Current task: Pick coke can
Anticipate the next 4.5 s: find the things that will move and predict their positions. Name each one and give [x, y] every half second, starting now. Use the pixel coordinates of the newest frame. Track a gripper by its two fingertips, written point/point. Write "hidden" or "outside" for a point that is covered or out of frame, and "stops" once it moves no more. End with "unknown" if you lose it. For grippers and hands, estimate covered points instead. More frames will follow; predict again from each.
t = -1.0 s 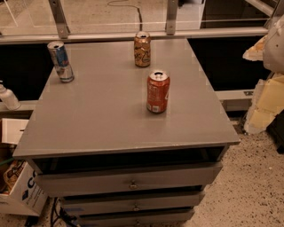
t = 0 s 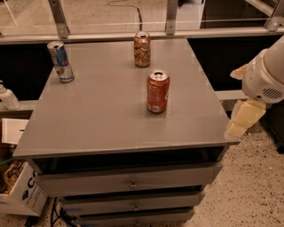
red coke can: [158, 92] [158, 92] [158, 92] [158, 92] [158, 92] [158, 92] [153, 94] [144, 97] [142, 96] [144, 93]
robot gripper: [228, 136]/[231, 74] [211, 133]/[219, 79] [198, 123]/[208, 73] [185, 117]/[196, 69] [172, 120]/[182, 74] [161, 122]/[171, 76] [149, 118]/[159, 79] [142, 108]/[148, 85] [141, 104]/[146, 86] [144, 100]/[148, 83]

